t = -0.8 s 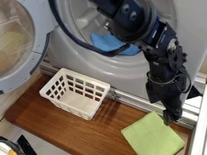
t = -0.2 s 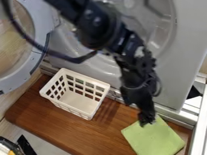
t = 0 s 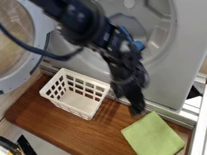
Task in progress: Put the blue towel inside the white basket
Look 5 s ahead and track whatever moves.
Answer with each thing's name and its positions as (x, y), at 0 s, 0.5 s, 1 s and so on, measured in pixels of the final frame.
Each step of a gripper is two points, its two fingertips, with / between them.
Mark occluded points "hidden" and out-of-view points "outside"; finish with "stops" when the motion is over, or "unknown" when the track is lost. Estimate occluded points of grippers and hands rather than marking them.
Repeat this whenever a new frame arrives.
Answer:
blue towel: (117, 44) (117, 44) (117, 44) (118, 44) (122, 42) (125, 41) (125, 41) (122, 42) (119, 43) (89, 66) (76, 76)
black robot gripper: (132, 116)/(143, 113) (127, 88)/(136, 84) (120, 64)/(128, 60) (113, 60)/(121, 58) (116, 58)/(124, 58) (118, 55)/(127, 57) (117, 53)/(127, 60) (114, 54)/(124, 60) (111, 54)/(122, 60) (80, 79)/(92, 85) (68, 88)/(79, 93)

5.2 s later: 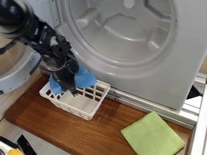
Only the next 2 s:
blue towel: (73, 79) (82, 80) (84, 84) (85, 90) (85, 97)
black robot gripper: (65, 90)/(75, 95) (72, 89)/(79, 93) (76, 94)/(82, 95) (77, 96)/(84, 94) (79, 94)/(86, 91)

